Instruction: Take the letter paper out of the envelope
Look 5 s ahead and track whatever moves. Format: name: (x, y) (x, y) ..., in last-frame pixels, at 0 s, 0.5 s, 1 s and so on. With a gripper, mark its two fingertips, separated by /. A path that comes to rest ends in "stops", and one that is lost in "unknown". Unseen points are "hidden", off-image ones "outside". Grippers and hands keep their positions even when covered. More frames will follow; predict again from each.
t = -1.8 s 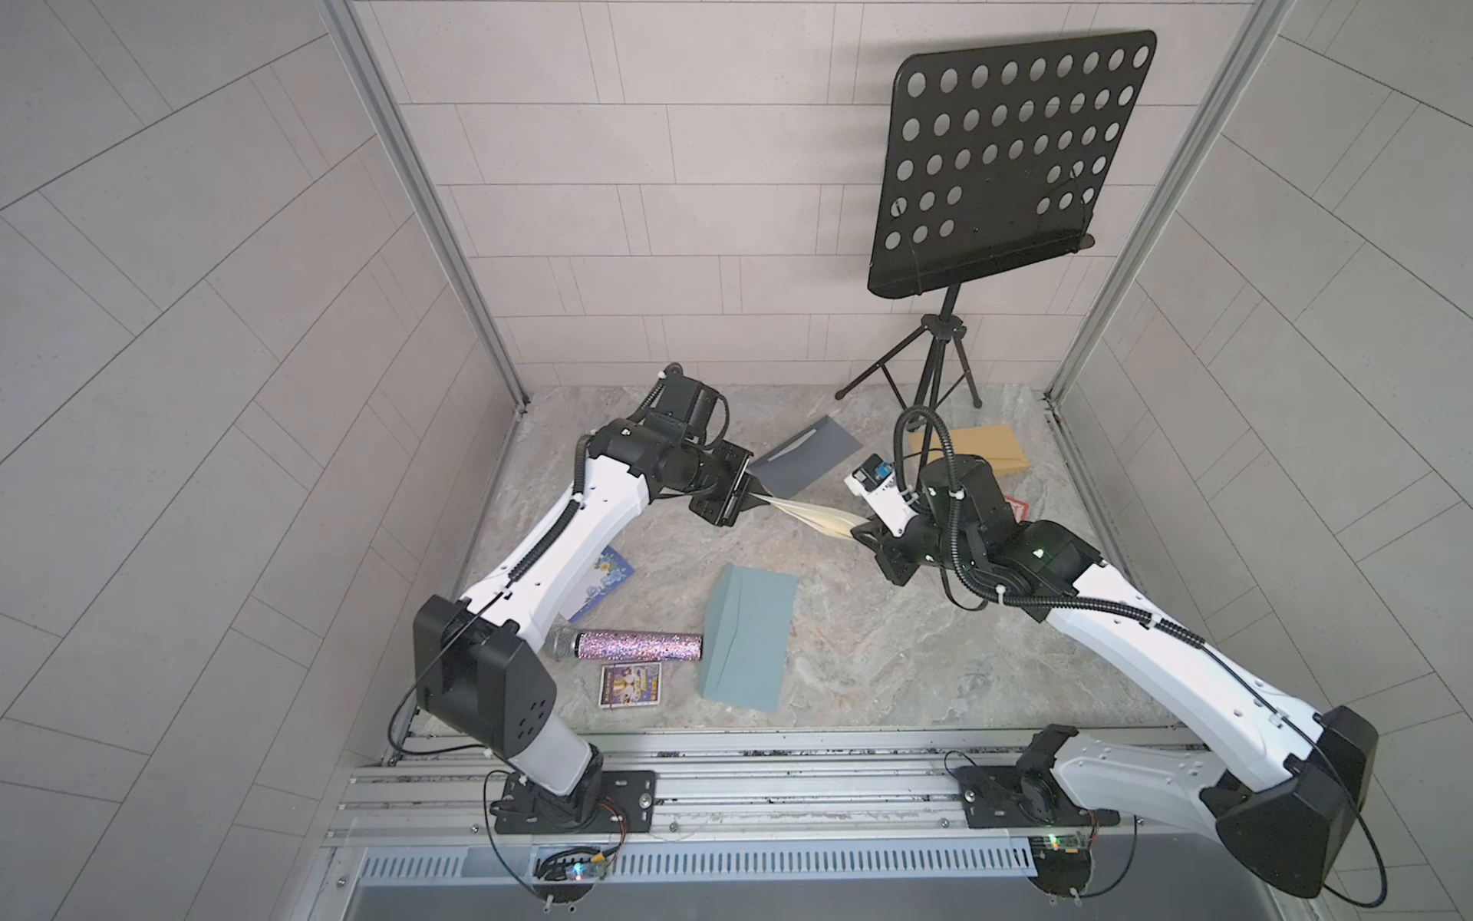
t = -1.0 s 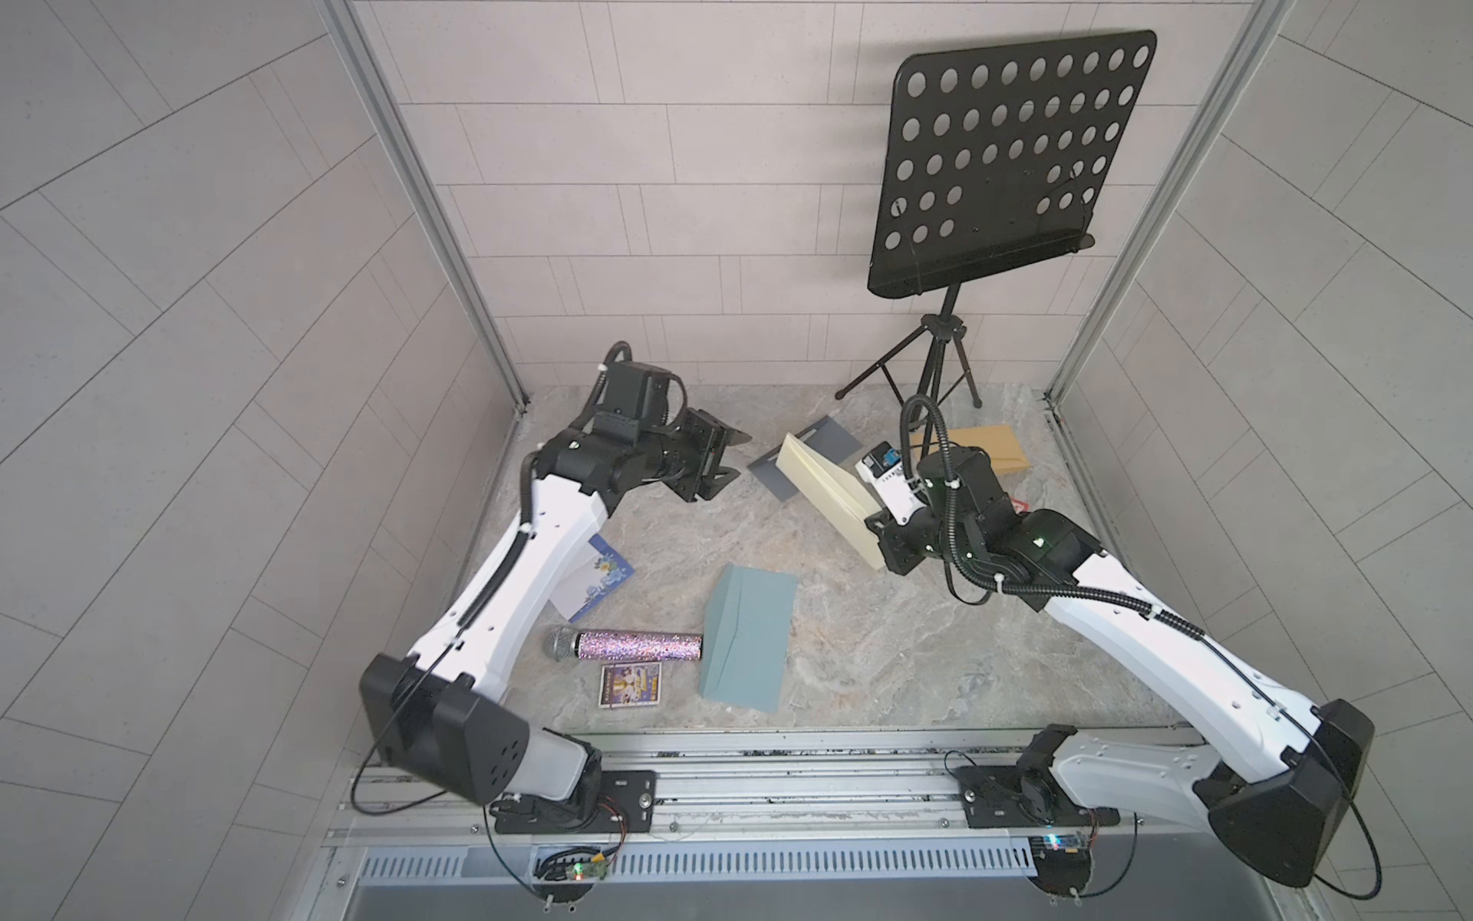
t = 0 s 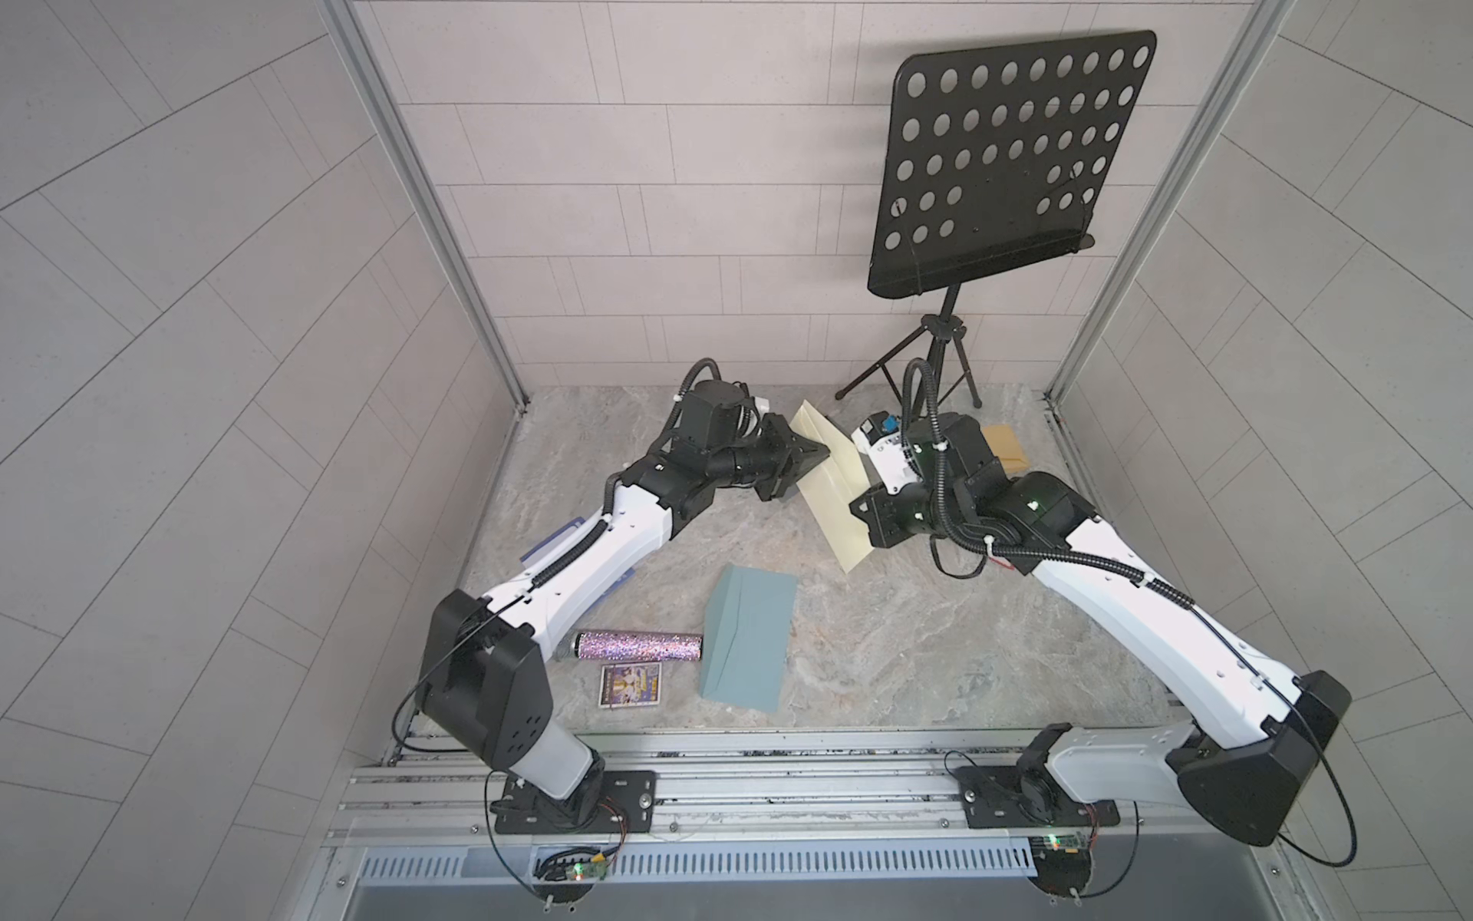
cream yellow envelope: (835, 484) (838, 488) (845, 495) (844, 495) (847, 516) (850, 530) (851, 528) (852, 523) (847, 520) stops
left gripper: (831, 449)/(829, 456) (835, 467)/(833, 474) (829, 470)/(826, 477) (833, 454)/(831, 461) (837, 479)/(833, 486) (839, 497)/(835, 504) (842, 501)/(837, 508) (845, 504)/(840, 511) (840, 504)/(835, 511) (817, 477)/(813, 484) (817, 481)/(813, 487)
right gripper: (849, 504)/(852, 509) (849, 507)/(852, 511) (863, 511)/(865, 516) (862, 511)/(865, 515) (861, 530)/(864, 534) (861, 542)/(863, 546) (857, 539)/(859, 544) stops

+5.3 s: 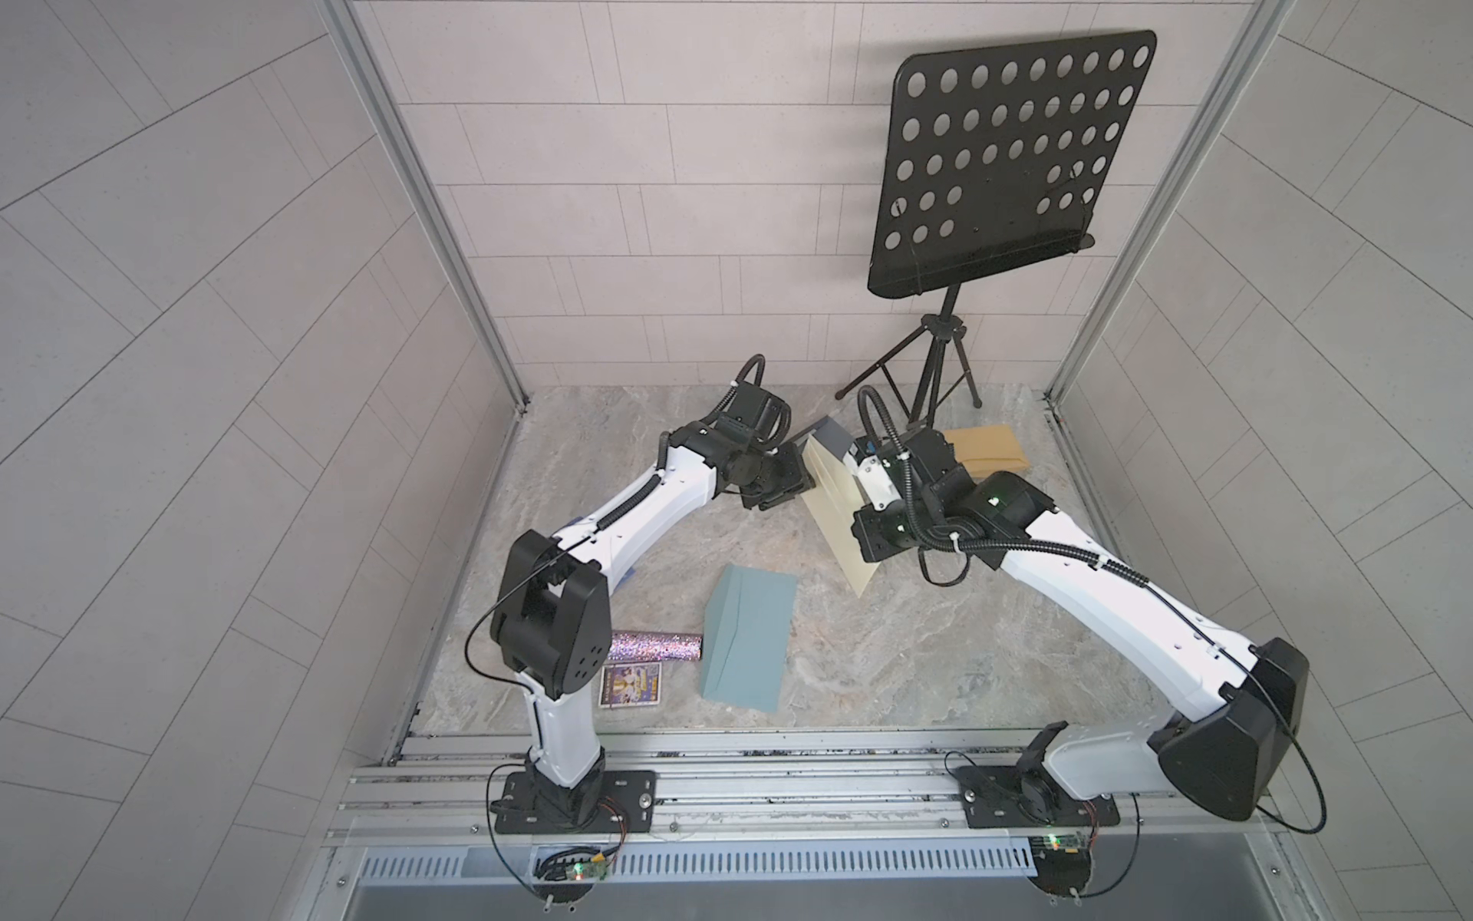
left gripper: (817, 484)/(813, 488) (826, 479)/(823, 486) (826, 484)/(824, 490) (818, 492)/(816, 499) (813, 499)/(810, 506) stops

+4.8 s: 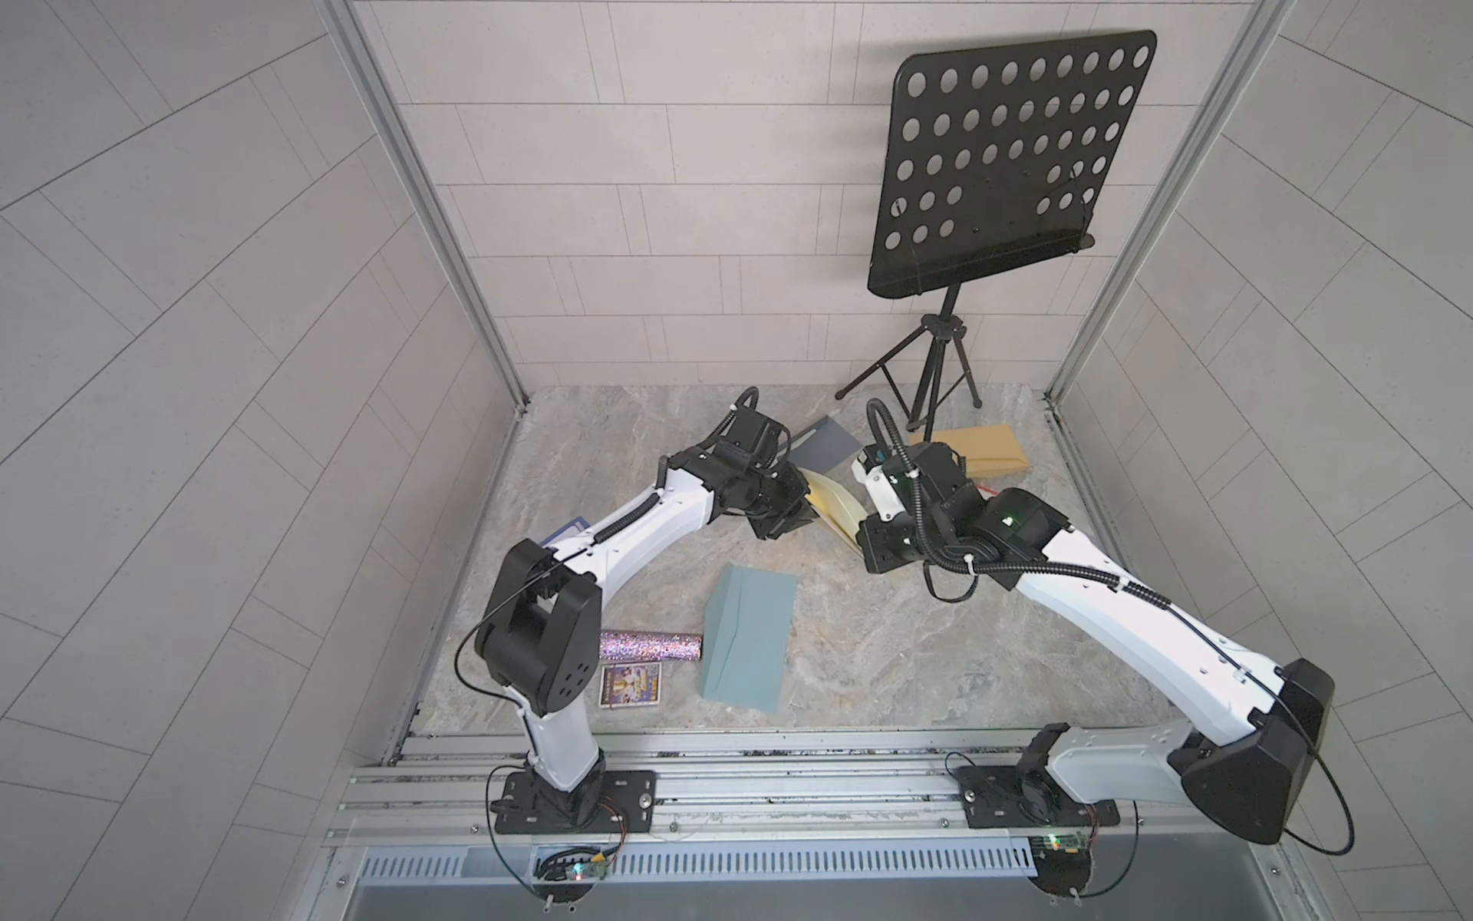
cream yellow envelope: (842, 511) (830, 514) (813, 520) (818, 517) (825, 510) (831, 504) (834, 506) (840, 507) (842, 514) (839, 538) (858, 569)
blue-bordered letter paper: hidden hidden hidden hidden hidden hidden hidden hidden hidden (887, 495) (941, 508)
left gripper: (817, 511)/(813, 518) (803, 507)/(798, 513) (789, 502)/(785, 507) (791, 499)/(787, 503) (795, 497)/(790, 502) (799, 496)/(794, 501) (800, 496)/(795, 501) (802, 496)/(797, 501) (808, 499)/(803, 504) (817, 511)/(812, 516) (848, 533)/(843, 536)
right gripper: (856, 536)/(858, 541) (845, 529)/(848, 535) (840, 516)/(845, 527) (811, 525)/(820, 545) (811, 519)/(820, 542) (815, 509)/(824, 529) (815, 508)/(821, 521) (818, 506)/(821, 514) (845, 491)/(847, 498) (901, 473)/(903, 479) (952, 490)/(954, 495)

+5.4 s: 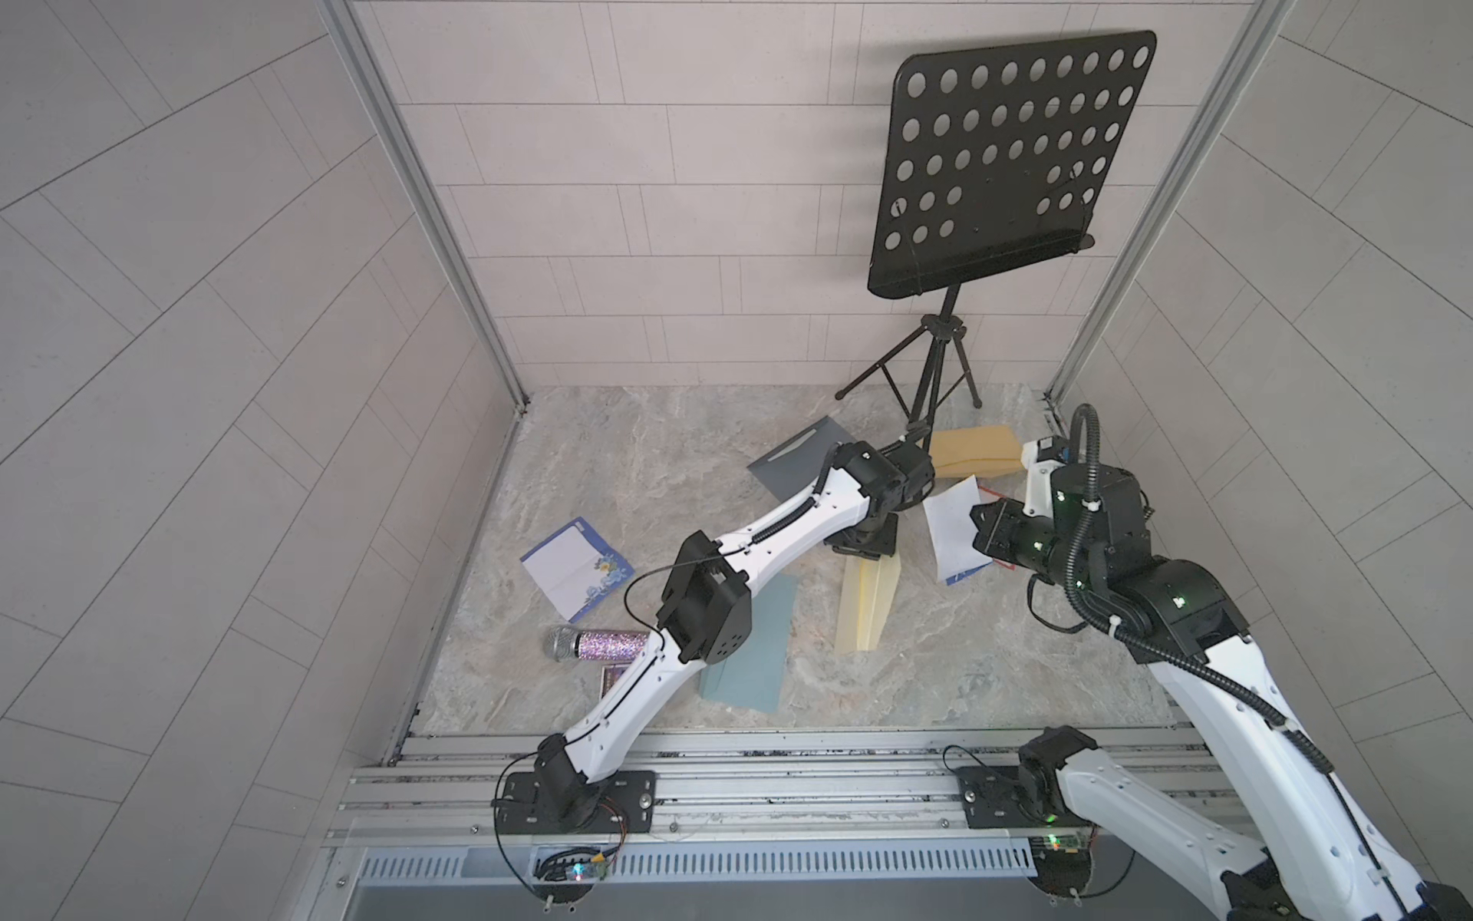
blue-bordered letter paper: (960, 530) (958, 570) (934, 539) (896, 462) (897, 416) (895, 408) (896, 411) (898, 414) (900, 417) (888, 430) (875, 443)
left gripper: (872, 553)/(865, 553) (895, 557)/(847, 553) (843, 501)/(806, 509) (833, 469)/(813, 485) (851, 447)/(839, 460) (875, 445)/(868, 457) (875, 442)/(870, 454) (876, 441)/(869, 455) (877, 440)/(868, 456) (872, 446)/(866, 457) (864, 451)/(860, 458)
right gripper: (969, 511)/(971, 516) (967, 548)/(969, 552) (945, 518)/(947, 522) (912, 447)/(914, 451) (915, 407)/(918, 412) (914, 402)/(916, 406) (914, 406)/(916, 411) (915, 410)/(917, 414) (916, 412)/(918, 417) (906, 424)/(908, 429) (890, 434)/(893, 439)

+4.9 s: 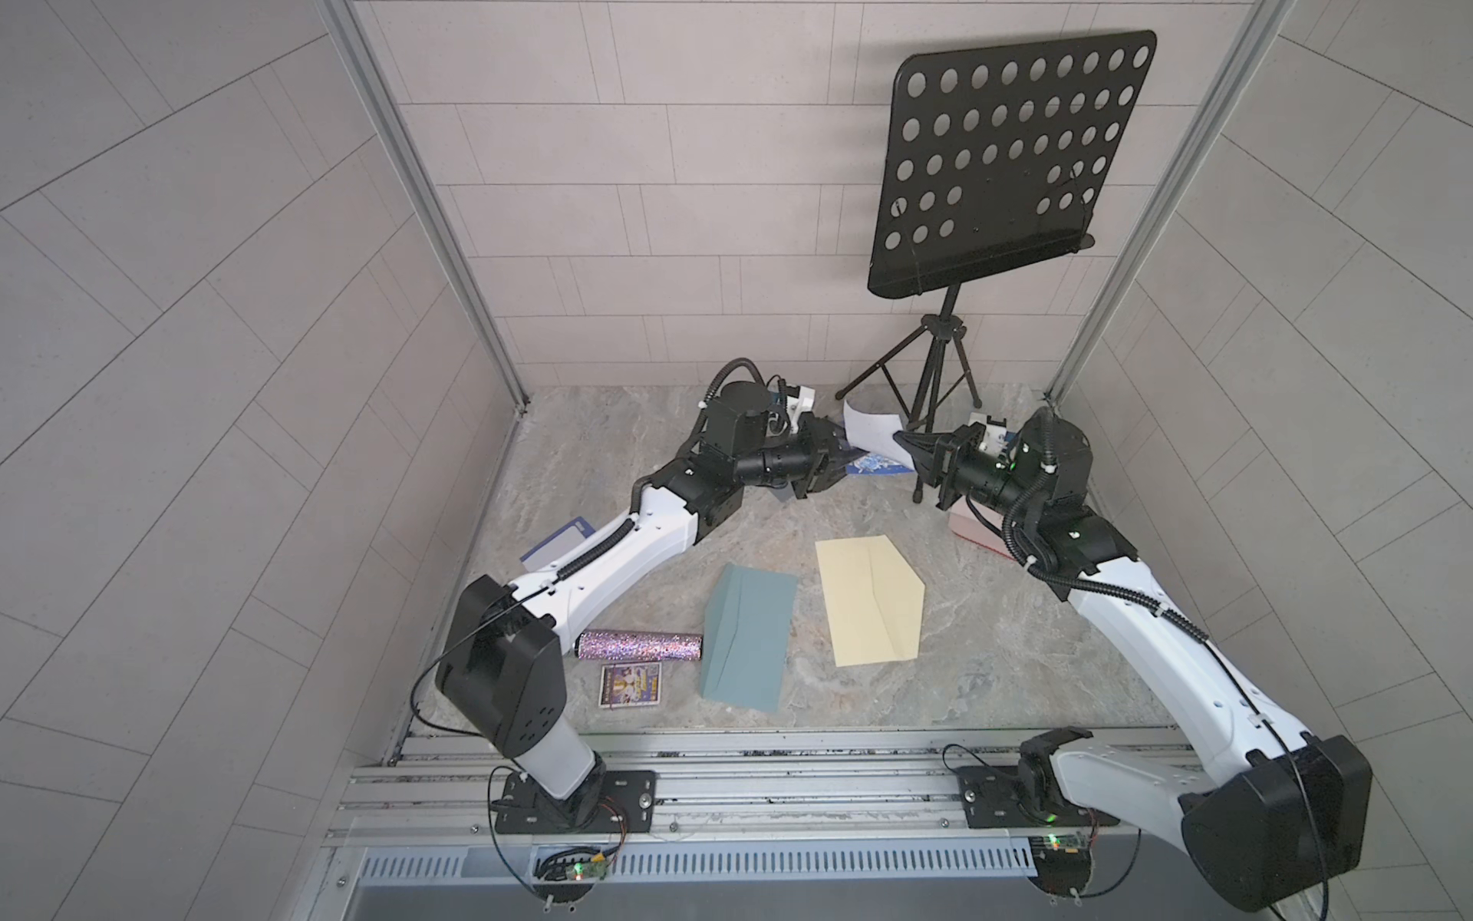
blue-bordered letter paper: (877, 442) (865, 444) (808, 449) (808, 447) (808, 452) (810, 455) (827, 434) (829, 433) (842, 426) (858, 424) (833, 493)
left gripper: (868, 449)/(863, 456) (849, 458)/(847, 465) (796, 456)/(794, 460) (803, 452)/(801, 457) (807, 454)/(805, 459) (810, 457)/(808, 461) (816, 432)/(814, 437) (817, 428)/(815, 433) (819, 435)/(817, 440) (799, 428)/(782, 454) (787, 456)/(766, 484)
right gripper: (893, 433)/(895, 437) (879, 437)/(881, 444) (863, 454)/(868, 467) (821, 497)/(843, 526) (817, 487)/(829, 504) (816, 473)/(819, 479) (828, 459)/(830, 464) (831, 438)/(833, 443) (849, 435)/(852, 440) (868, 428)/(870, 433) (852, 490)/(854, 495)

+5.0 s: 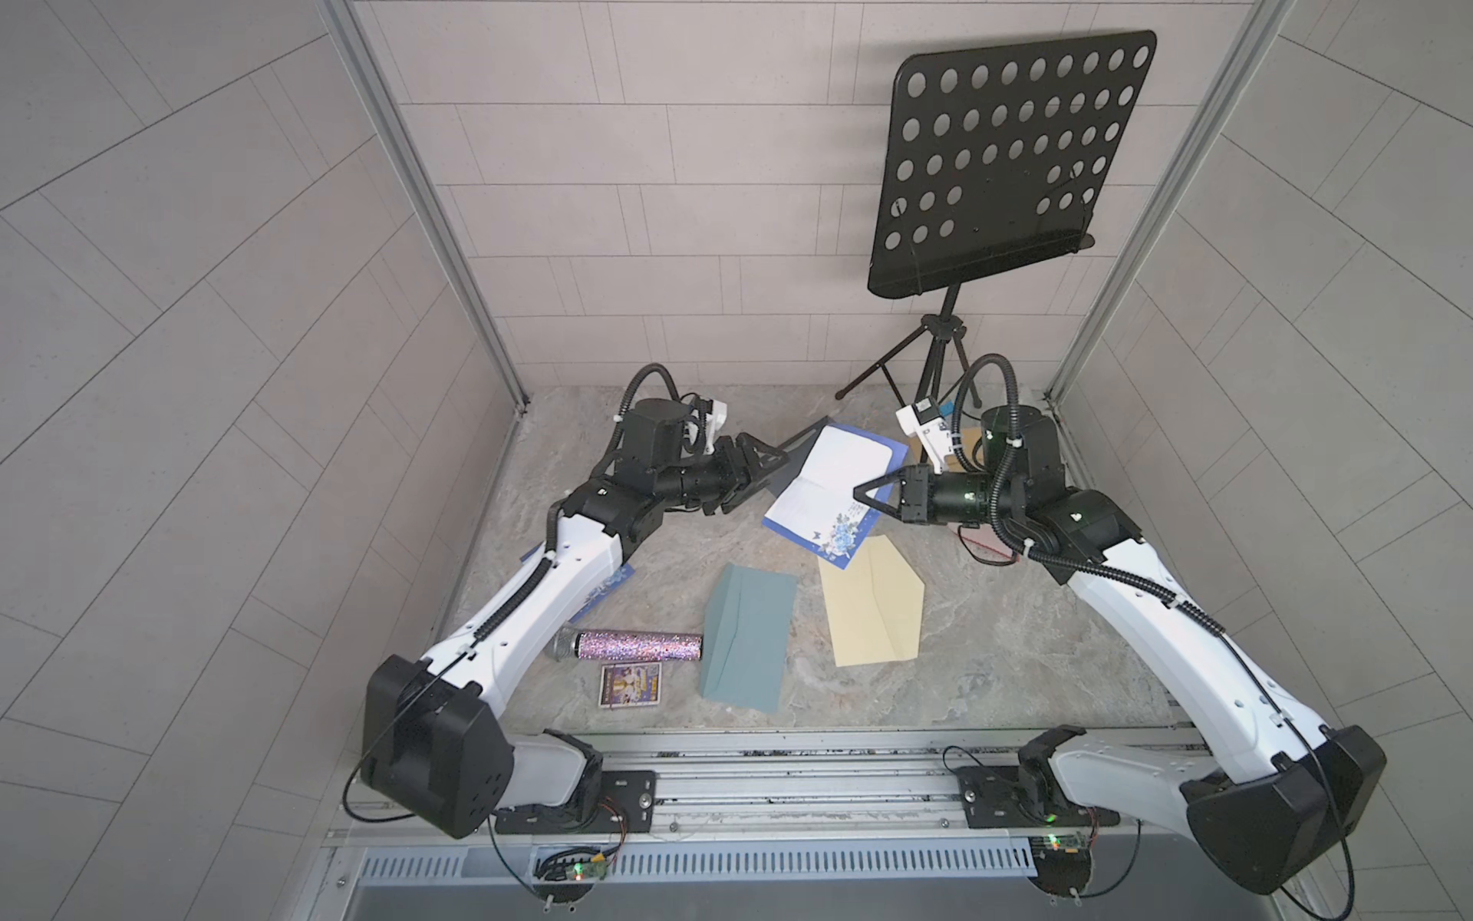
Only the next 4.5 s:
blue-bordered letter paper: (833, 493) (826, 496) (818, 499) (789, 500) (697, 504) (657, 501) (631, 507) stops
left gripper: (787, 456)/(766, 484) (801, 471)/(794, 485) (806, 483)/(803, 489) (778, 489)/(776, 494) (716, 493)/(711, 497) (666, 487)/(662, 491) (635, 495)/(631, 500) (637, 503)/(633, 507) (639, 510)/(609, 531) (647, 515)/(601, 544)

